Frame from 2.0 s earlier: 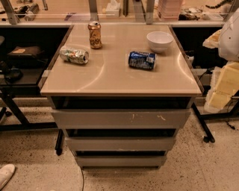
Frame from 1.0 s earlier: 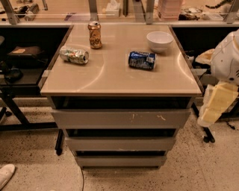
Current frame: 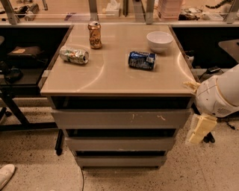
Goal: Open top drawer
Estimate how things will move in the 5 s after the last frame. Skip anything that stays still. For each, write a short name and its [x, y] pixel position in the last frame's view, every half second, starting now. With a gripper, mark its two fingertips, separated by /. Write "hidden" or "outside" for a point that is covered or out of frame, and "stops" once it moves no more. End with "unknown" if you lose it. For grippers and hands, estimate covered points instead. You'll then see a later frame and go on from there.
robot gripper: [184, 84]/[190, 144] [176, 94]/[183, 151] [167, 103]/[173, 156] [162, 105]/[167, 156] [160, 101]/[164, 150] [158, 98]/[161, 143] [157, 98]/[160, 140] [157, 100]/[159, 137] [156, 106]/[157, 131] [156, 111]/[155, 126] [156, 112]/[156, 127]

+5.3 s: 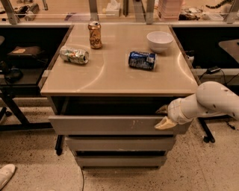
gray top drawer: [120, 117] [120, 118] [119, 120] [120, 122] [120, 123] [120, 123] [120, 125] [120, 129] [119, 132] [119, 134] [119, 137]
robot gripper: [156, 112]/[156, 128] [157, 114]/[157, 130] [159, 117]/[159, 133] [160, 123]/[161, 138] [160, 125]/[162, 139] [160, 125]/[161, 139] [162, 126]/[165, 148] [173, 136]/[179, 174] [177, 143]/[183, 179] [178, 149]/[183, 174] [180, 156]/[182, 169]

